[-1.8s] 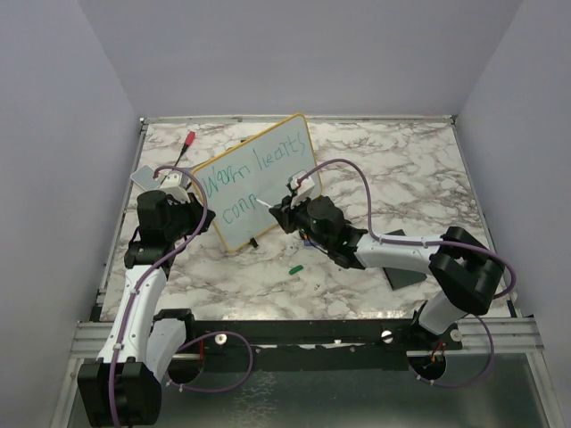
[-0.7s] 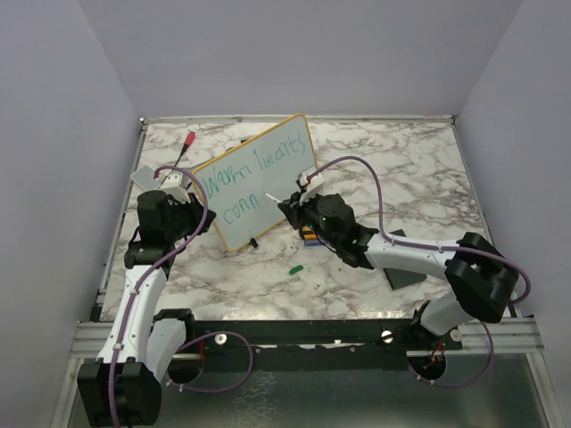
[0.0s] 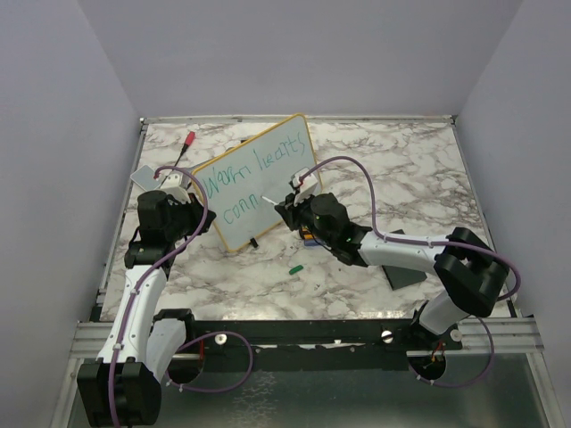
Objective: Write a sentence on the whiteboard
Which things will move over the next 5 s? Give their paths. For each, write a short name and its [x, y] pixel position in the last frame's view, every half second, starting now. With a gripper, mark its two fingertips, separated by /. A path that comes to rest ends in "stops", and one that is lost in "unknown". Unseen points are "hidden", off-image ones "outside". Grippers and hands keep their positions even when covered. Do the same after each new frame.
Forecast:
white marker pen: [281, 207] [285, 204] [285, 201] [282, 199] [280, 207] [288, 208] [297, 198] [296, 190] [292, 189] [288, 193] [289, 202]
robot's right gripper: [278, 204]/[279, 203] [281, 201]/[282, 200] [280, 193]/[282, 193] [277, 195]/[278, 194] [276, 207]/[277, 206] [283, 203]/[284, 203] [296, 195]/[297, 194] [291, 186]/[293, 185] [286, 187]/[288, 186] [283, 192]/[284, 191] [285, 199]/[287, 198]

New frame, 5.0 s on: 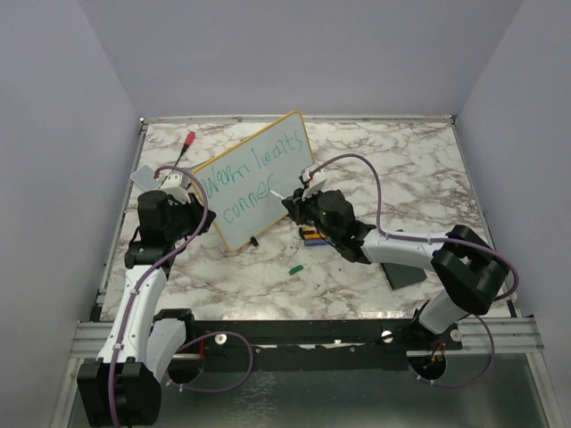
white marker pen: [289, 202] [294, 201] [298, 195] [294, 194] [298, 191] [305, 184] [300, 180] [299, 184] [306, 199] [309, 195] [311, 193]
robot's right gripper: [285, 199]/[286, 198] [291, 197]/[292, 196] [295, 193]/[296, 192] [289, 192]/[291, 191] [293, 188]/[295, 187] [300, 182]/[302, 181] [294, 176]/[295, 175] [293, 181]/[295, 180] [300, 202]/[302, 201] [303, 192]/[305, 191] [306, 189]/[308, 188]

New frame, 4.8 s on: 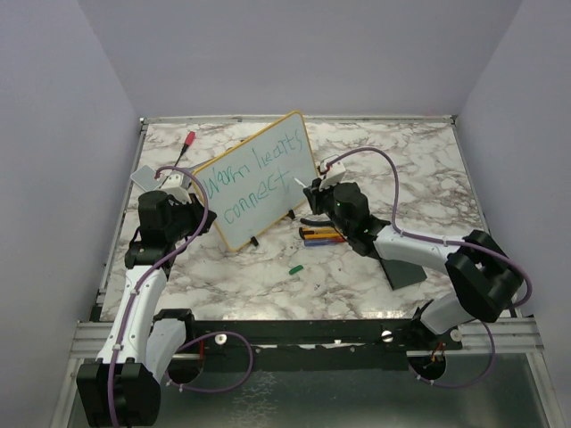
white marker pen: [310, 192] [312, 195] [314, 198] [314, 198] [326, 197] [336, 198] [338, 195] [349, 206] [364, 204] [370, 216] [371, 228]
robot's left gripper: [212, 213]/[214, 213] [212, 213]/[214, 213] [213, 213]/[214, 213] [213, 213]/[215, 213] [213, 213]/[215, 213] [212, 214]/[216, 213] [191, 213]/[218, 209] [170, 179]/[204, 178] [266, 191]/[293, 208] [292, 253]/[311, 273] [290, 267]/[307, 287]
robot's right gripper: [306, 188]/[307, 187] [307, 192]/[309, 192] [309, 194]/[310, 194] [308, 195]/[310, 194] [323, 191]/[324, 190] [331, 195]/[332, 194] [334, 191]/[335, 190] [342, 196]/[344, 196] [359, 199]/[361, 199] [368, 218]/[369, 218] [367, 225]/[368, 225]

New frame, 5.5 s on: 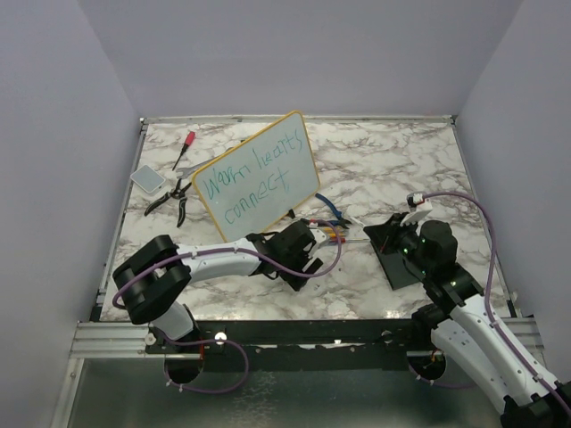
white marker pen: [371, 229] [370, 229] [370, 230] [371, 230] [372, 228] [372, 228] [372, 228] [371, 228] [366, 229] [348, 233] [334, 246]
robot's left gripper: [289, 266]/[305, 284] [298, 275]/[307, 287] [311, 282]/[321, 292] [319, 272]/[330, 280] [313, 261]/[326, 273] [306, 259]/[319, 272] [304, 264]/[313, 273] [301, 267]/[307, 274] [303, 274]/[303, 274] [300, 250]/[300, 250] [293, 259]/[293, 259]
robot's right gripper: [367, 227]/[368, 227] [367, 228]/[368, 227] [366, 228]/[367, 228] [367, 228]/[368, 227] [368, 226]/[369, 226] [368, 226]/[369, 226] [369, 225]/[370, 225] [368, 226]/[369, 226] [364, 228]/[366, 227] [344, 228]/[345, 228] [333, 248]/[333, 248]

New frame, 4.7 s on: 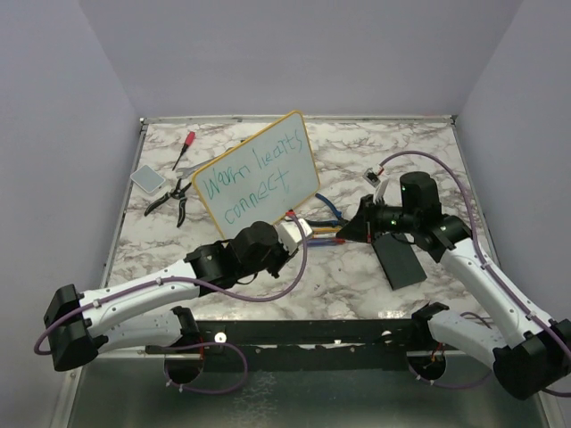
white marker pen: [340, 235] [331, 251] [330, 251] [329, 252] [328, 254] [328, 255] [326, 256] [325, 258] [325, 259] [326, 259] [324, 264]
green marker cap: hidden hidden hidden [296, 263] [297, 264] [298, 266] [297, 268] [296, 270] [298, 271] [301, 271] [300, 275]
robot's left gripper: [293, 253]/[293, 253] [295, 262]/[295, 262] [297, 265]/[297, 265] [296, 265]/[296, 265] [298, 266]/[298, 266] [299, 267]/[299, 267] [299, 268]/[299, 268] [297, 271]/[297, 271] stops
robot's right gripper: [338, 234]/[339, 234] [332, 248]/[332, 248] [331, 249]/[332, 248] [332, 250]/[332, 250] [331, 251]/[331, 251] [331, 252]/[331, 252] [329, 254]/[329, 254] [328, 257]/[328, 256] [327, 258]/[327, 257] [326, 259]/[326, 259] [320, 265]/[320, 264]

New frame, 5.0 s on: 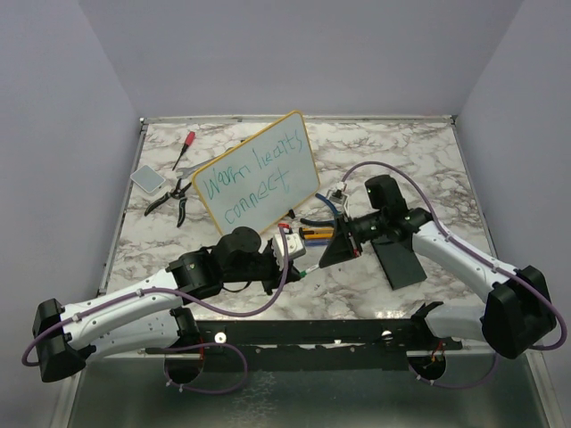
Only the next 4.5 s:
white marker pen: [324, 264] [321, 267] [318, 265] [314, 261] [310, 258] [327, 264] [325, 272] stops
robot's left gripper: [300, 274]/[300, 274] [298, 277]/[298, 277] [294, 281]/[294, 281] [290, 285]/[290, 285] [290, 249]/[303, 270] [257, 214]/[286, 231] [259, 192]/[289, 204] [216, 125]/[252, 126] [136, 175]/[172, 160] [123, 204]/[157, 184]
robot's right gripper: [319, 265]/[319, 264] [316, 268]/[316, 268] [310, 272]/[310, 272] [305, 276]/[305, 276] [309, 256]/[309, 255] [320, 263]/[324, 262] [321, 248]/[343, 245] [363, 191]/[392, 193] [395, 173]/[429, 176] [402, 173]/[437, 177]

